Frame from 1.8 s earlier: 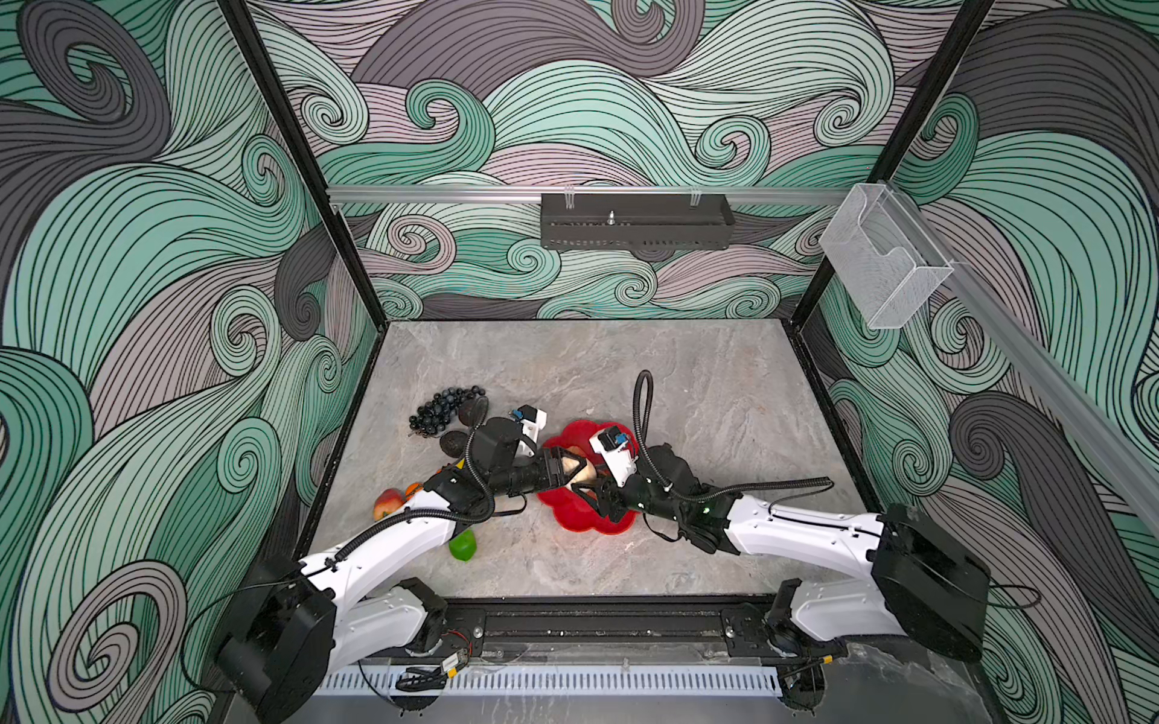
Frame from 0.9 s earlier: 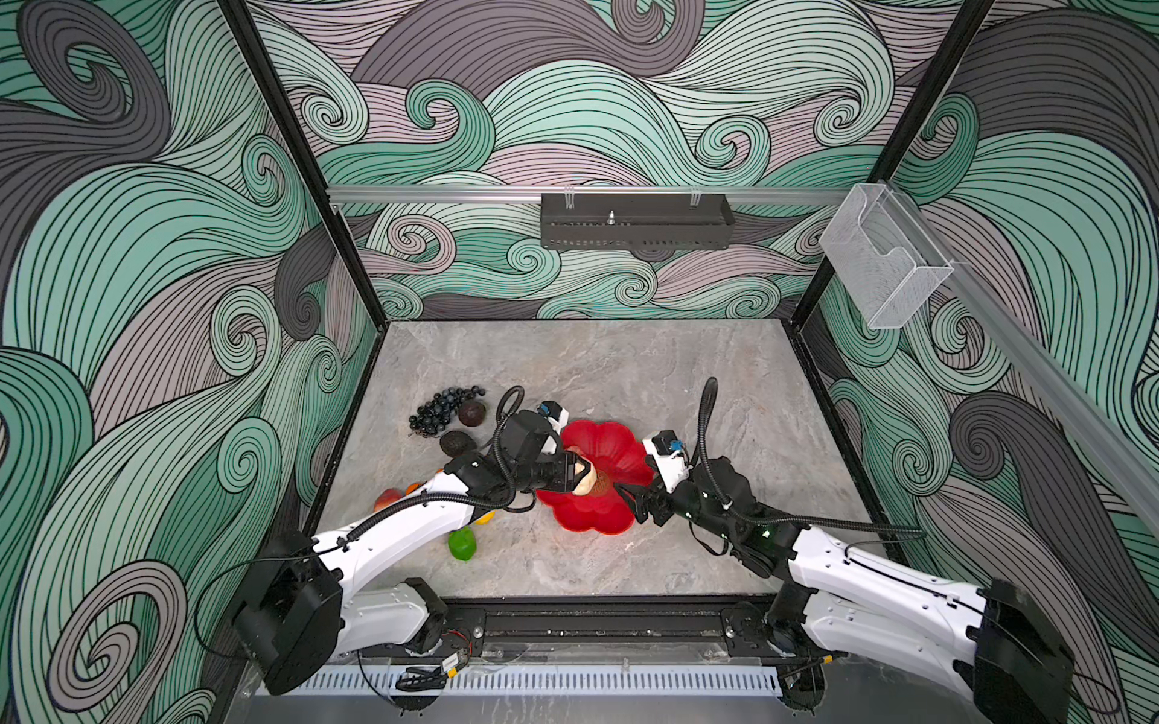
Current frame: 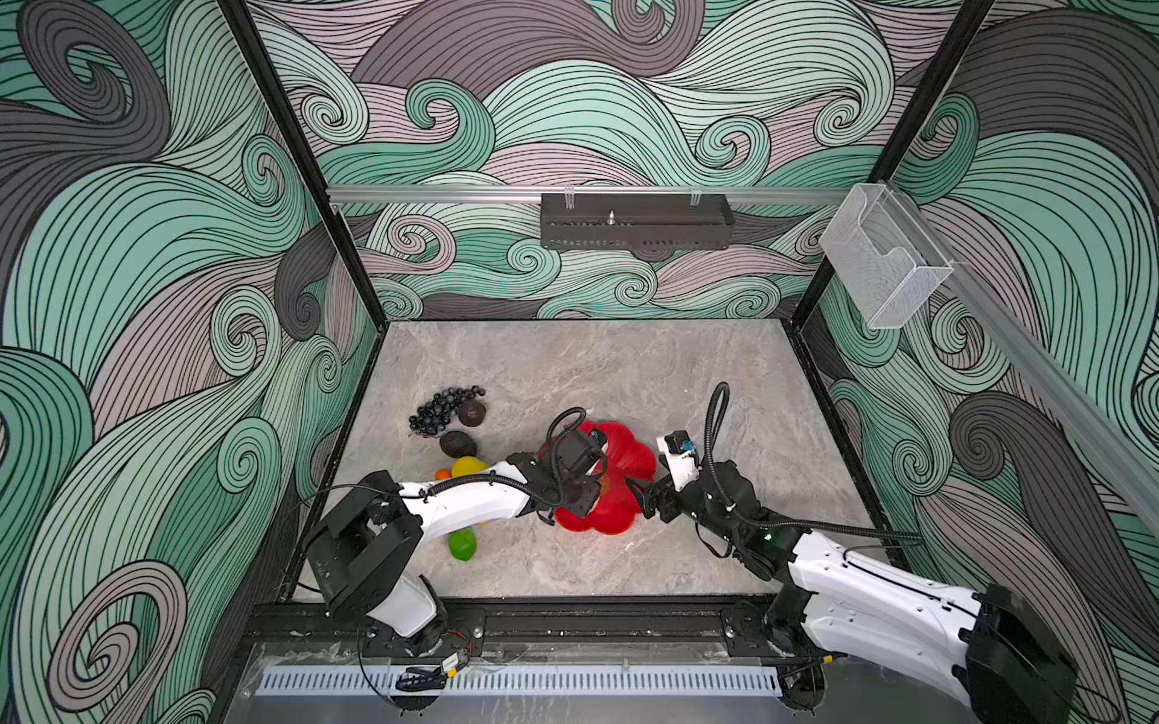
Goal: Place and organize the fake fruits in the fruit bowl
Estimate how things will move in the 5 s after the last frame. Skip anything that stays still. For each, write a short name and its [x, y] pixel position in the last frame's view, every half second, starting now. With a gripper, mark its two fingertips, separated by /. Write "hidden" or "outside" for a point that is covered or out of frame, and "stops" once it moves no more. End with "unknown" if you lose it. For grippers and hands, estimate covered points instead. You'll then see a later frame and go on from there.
yellow lemon: [469, 471] [469, 471] [469, 471] [469, 471] [469, 471] [469, 471] hidden [480, 474] [482, 474] [489, 449] [554, 442]
robot's left gripper: [577, 484]/[595, 496] [571, 478]/[597, 493] [565, 478]/[595, 494] [562, 475]/[597, 492] [561, 472]/[598, 490] [548, 458]/[590, 476] [470, 438]/[516, 428] [453, 471]/[489, 449] [467, 480]/[491, 463] [478, 452]/[499, 432] [559, 442]/[576, 423]
robot's right gripper: [626, 479]/[658, 459] [626, 479]/[658, 458] [625, 479]/[657, 458] [625, 479]/[657, 459] [625, 480]/[657, 460] [627, 480]/[659, 460] [632, 474]/[666, 456] [633, 475]/[667, 458] [633, 476]/[666, 461] [630, 472]/[662, 458] [591, 471]/[617, 456]

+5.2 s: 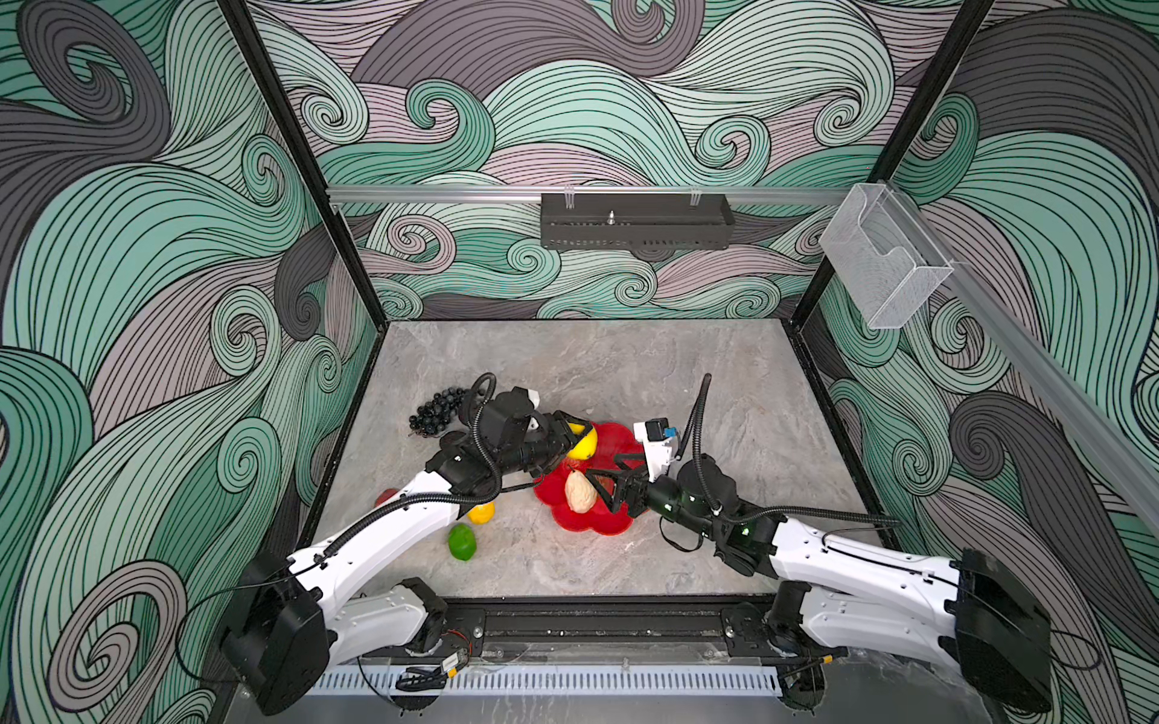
yellow lemon: [579, 440] [598, 449] [608, 454] [612, 459] [611, 463] [610, 467] [610, 476] stops
robot's left gripper: [574, 446]/[590, 428] [594, 459]/[612, 442] [590, 463]/[617, 439] [524, 447]/[562, 435] [483, 451]/[528, 444] [473, 452]/[520, 444] [465, 455]/[512, 448] [457, 457]/[505, 447] [456, 458]/[504, 448] [450, 461]/[498, 449] [421, 482]/[469, 460]
robot's right gripper: [586, 472]/[612, 458] [589, 462]/[614, 454] [596, 463]/[614, 457] [614, 478]/[634, 471] [605, 483]/[625, 473] [604, 479]/[626, 468] [602, 486]/[628, 473] [601, 486]/[624, 475] [600, 486]/[622, 476] [608, 478]/[637, 465] [648, 464]/[688, 452]

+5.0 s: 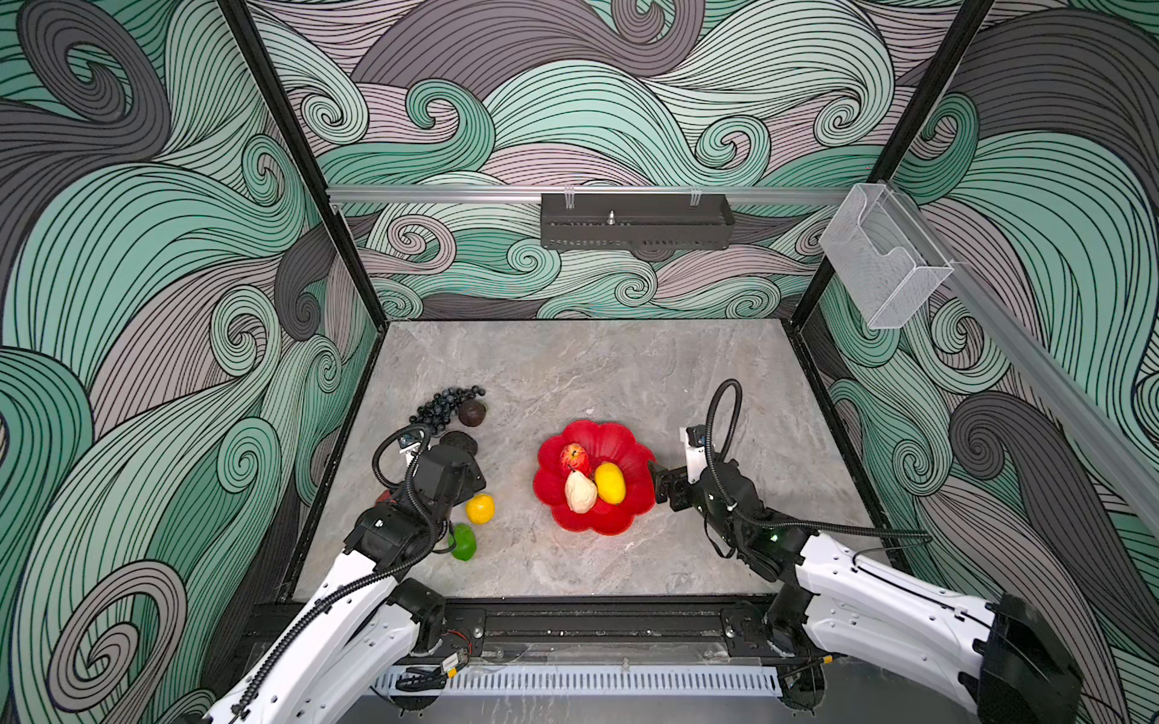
dark avocado: [458, 443] [458, 443] [458, 443] [459, 447] [461, 448] [475, 442] [527, 438] [582, 443] [603, 449] [614, 454] [618, 454]
robot's left gripper: [421, 482]/[469, 460] [424, 466]/[461, 441] [436, 459]/[468, 436] [441, 458]/[467, 437] [449, 461]/[470, 442] [459, 451]/[477, 430] [518, 443]/[537, 426] [573, 451]/[594, 440] [593, 459]/[615, 449] [605, 464]/[628, 455] [607, 463]/[632, 453]
robot's right gripper: [648, 464]/[688, 452] [659, 463]/[701, 456] [656, 464]/[697, 458] [653, 469]/[693, 462] [647, 468]/[687, 460] [647, 466]/[687, 458] [626, 467]/[659, 451] [601, 478]/[632, 452] [597, 476]/[626, 453] [602, 470]/[629, 451] [609, 467]/[629, 453]

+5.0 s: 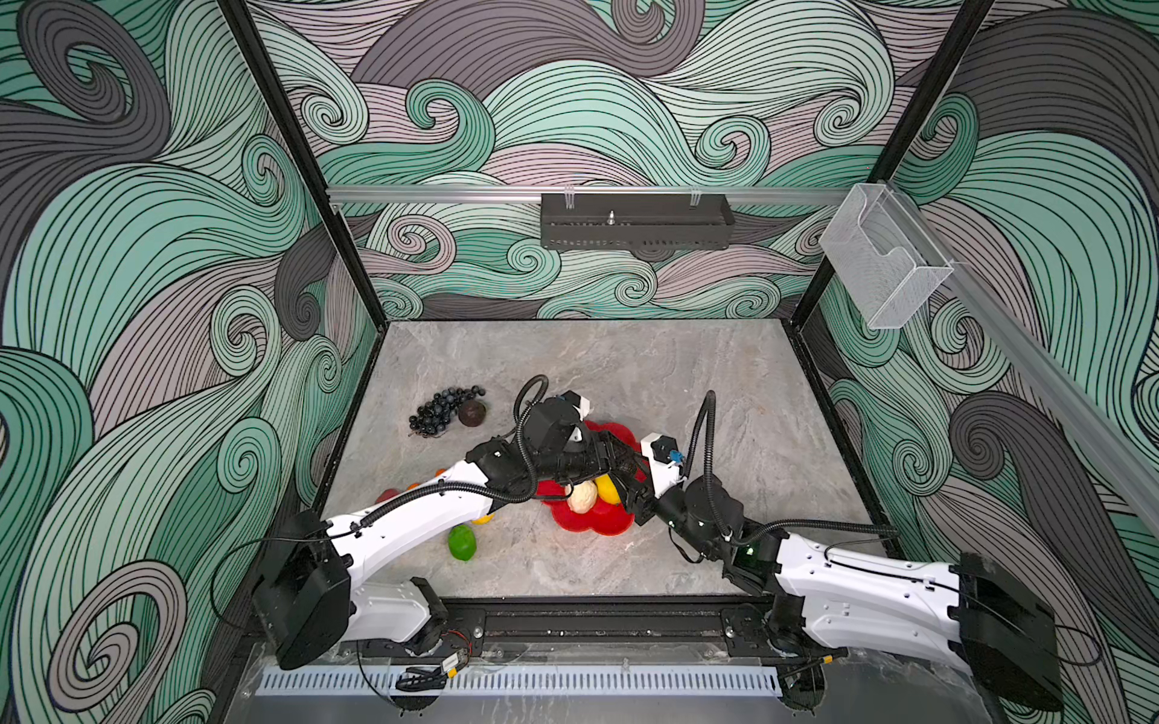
dark avocado: [618, 454] [627, 455] [647, 451] [634, 450] [619, 446] [604, 442] [604, 440] [604, 441] [602, 446] [604, 450] [610, 453]
robot's left gripper: [607, 463]/[631, 454] [599, 461]/[631, 449] [515, 431]/[554, 420] [469, 457]/[511, 446] [463, 459]/[506, 448] stops
robot's right gripper: [608, 468]/[629, 453] [618, 470]/[636, 459] [647, 460]/[666, 454] [626, 454]/[643, 448] [608, 450]/[624, 444] [597, 448]/[614, 441] [597, 446]/[613, 440] [595, 452]/[613, 446] [593, 456]/[615, 447] [592, 455]/[614, 447] [604, 455]/[634, 447]

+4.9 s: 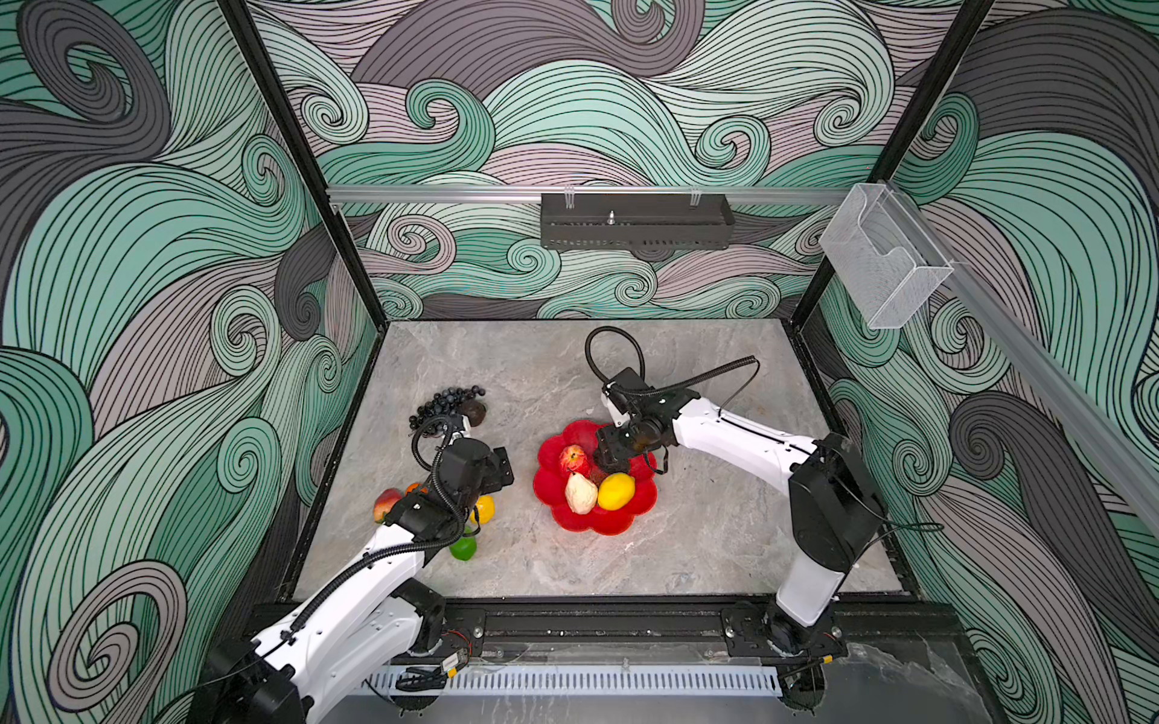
dark avocado: [610, 453] [608, 453] [608, 452] [609, 450] [612, 437] [613, 418] [608, 413] [601, 412] [600, 419] stops
robot's left gripper: [462, 463]/[504, 452] [462, 464]/[504, 453] [462, 464]/[504, 453] [462, 464]/[504, 453] [472, 462]/[513, 453] [541, 429]/[577, 439] [575, 427]/[607, 448] [581, 424]/[610, 443] [580, 419]/[609, 439] stops
robot's right gripper: [601, 452]/[630, 443] [601, 460]/[629, 454] [597, 461]/[622, 456] [598, 462]/[618, 458] [598, 444]/[617, 440] [601, 421]/[615, 427] [597, 411]/[604, 423] [593, 413]/[598, 425] [591, 422]/[597, 433] [585, 427]/[591, 438] [608, 415]/[620, 433]

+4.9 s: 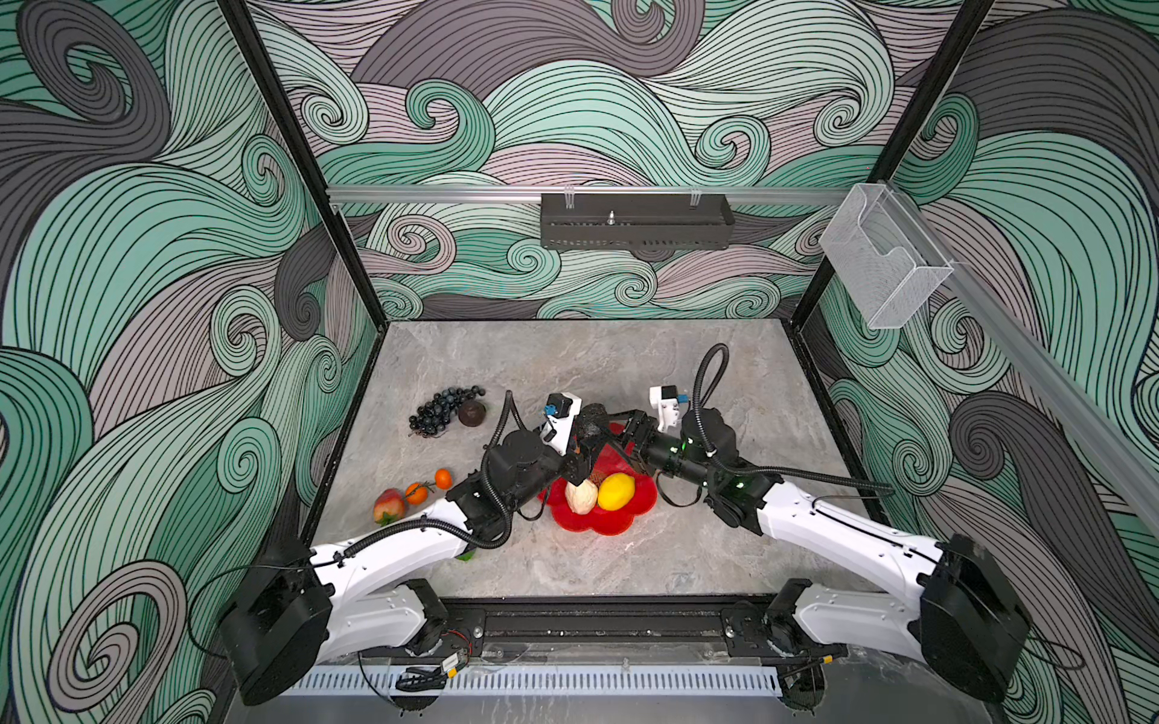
dark avocado: [592, 422] hidden [612, 438] [610, 445] [608, 453] [605, 460] stops
robot's left gripper: [584, 422]/[606, 434] [599, 417]/[619, 429] [600, 440]/[619, 452] [597, 452]/[616, 464] [597, 455]/[615, 469] [593, 457]/[614, 474] [593, 456]/[615, 474] [589, 449]/[613, 467] [476, 405]/[514, 400] [452, 416]/[482, 405] [465, 422]/[492, 411]
robot's right gripper: [597, 419]/[608, 437] [676, 430]/[702, 442] [686, 452]/[715, 460] stops

